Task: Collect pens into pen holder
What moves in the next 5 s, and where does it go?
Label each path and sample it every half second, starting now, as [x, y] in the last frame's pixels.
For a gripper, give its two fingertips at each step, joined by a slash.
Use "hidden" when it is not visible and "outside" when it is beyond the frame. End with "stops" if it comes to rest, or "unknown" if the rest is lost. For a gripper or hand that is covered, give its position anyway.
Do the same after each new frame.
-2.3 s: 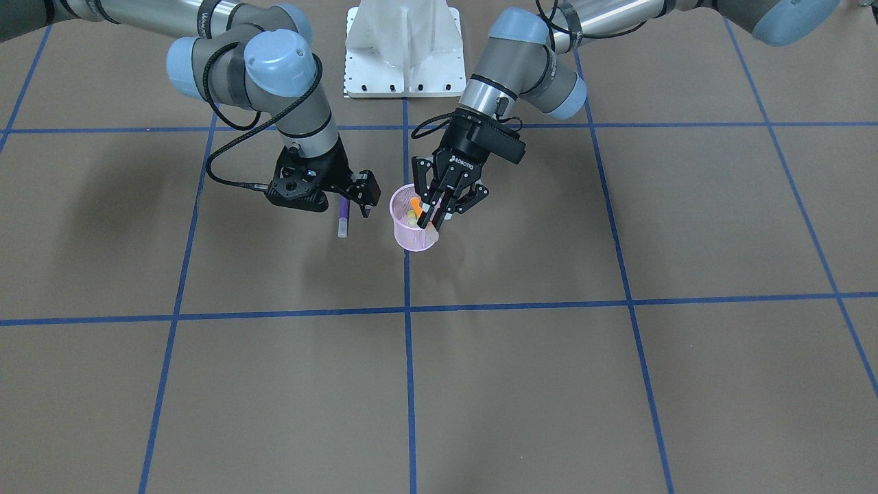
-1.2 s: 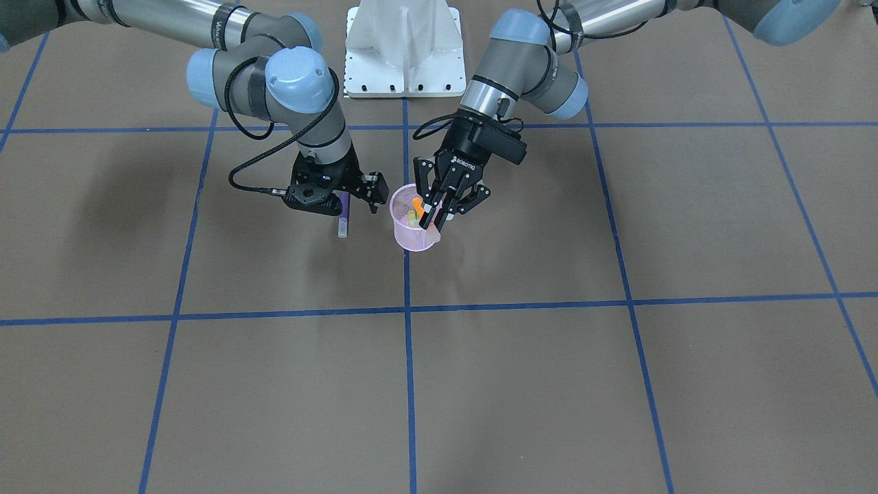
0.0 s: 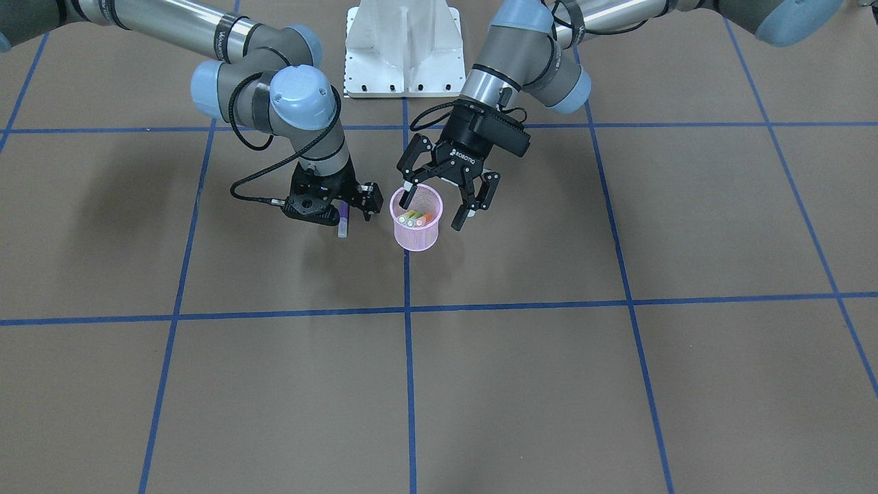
purple highlighter pen: [343, 215] [343, 215] [343, 215] [343, 215] [343, 215] [343, 215] [343, 215] [343, 215] [343, 210] [344, 204] [354, 200]
robot's left gripper: [452, 228]/[403, 208] [503, 232]/[446, 217] [527, 238]/[469, 226] [531, 239]/[472, 227] [534, 240]/[476, 229] [534, 241]/[476, 230] [535, 242]/[477, 231] [535, 243]/[477, 232] [536, 244]/[478, 233] [560, 257]/[501, 250] [587, 267]/[529, 262]
robot's right gripper: [367, 217]/[323, 208] [365, 217]/[324, 210] [361, 219]/[320, 215] [356, 222]/[321, 220] [356, 223]/[323, 221] [356, 224]/[328, 222] [355, 224]/[335, 223] [350, 224]/[342, 224] [346, 219]/[338, 219] [346, 205]/[337, 206] [366, 209]/[356, 212]

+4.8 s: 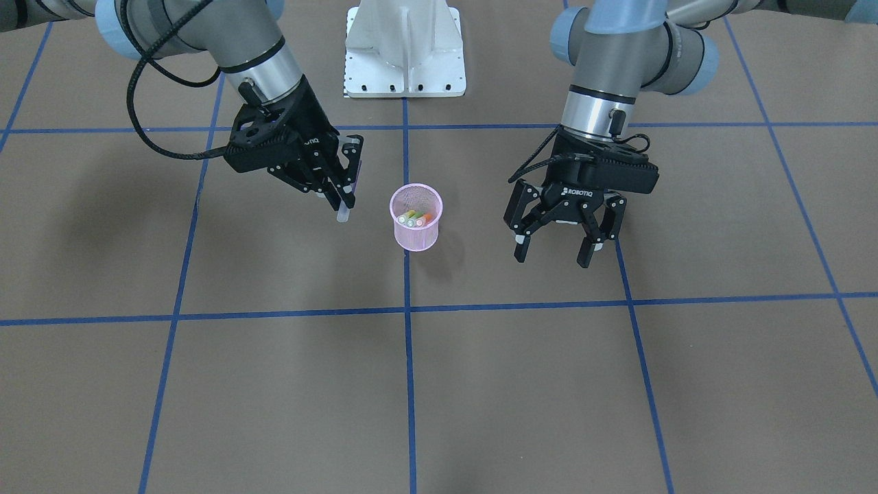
purple highlighter pen: [344, 200] [367, 200] [389, 200] [407, 200] [411, 199] [415, 198] [418, 204] [422, 209] stops
robot's left gripper: [580, 266]/[521, 260] [592, 269]/[534, 265] [598, 270]/[542, 267] [602, 270]/[546, 268] [603, 271]/[547, 269] [604, 273]/[548, 271] [604, 273]/[549, 272] [634, 276]/[575, 274] [762, 265]/[690, 261] [863, 227]/[790, 220] outside/[840, 213]
robot's right gripper: [352, 205]/[343, 207] [392, 197]/[383, 201] [410, 198]/[401, 202] [419, 211]/[409, 214] [423, 207]/[413, 210] [428, 200]/[416, 204] [447, 179]/[399, 198] [407, 182]/[349, 204] [255, 212]/[185, 233] [34, 234]/outside outside

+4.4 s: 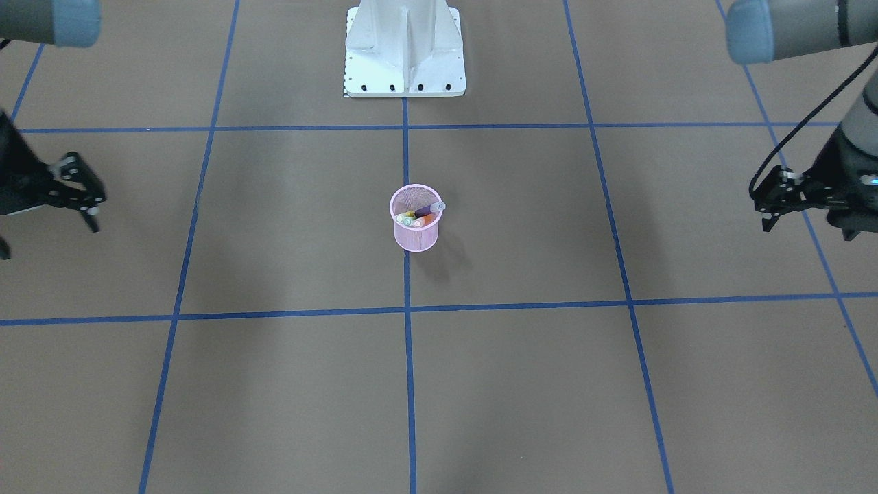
robot's left gripper: [843, 236]/[768, 227] outside/[838, 214] outside/[842, 210] outside/[864, 201] outside outside outside outside outside outside outside
robot's right gripper: [91, 230]/[11, 255] outside outside outside outside outside outside outside stops

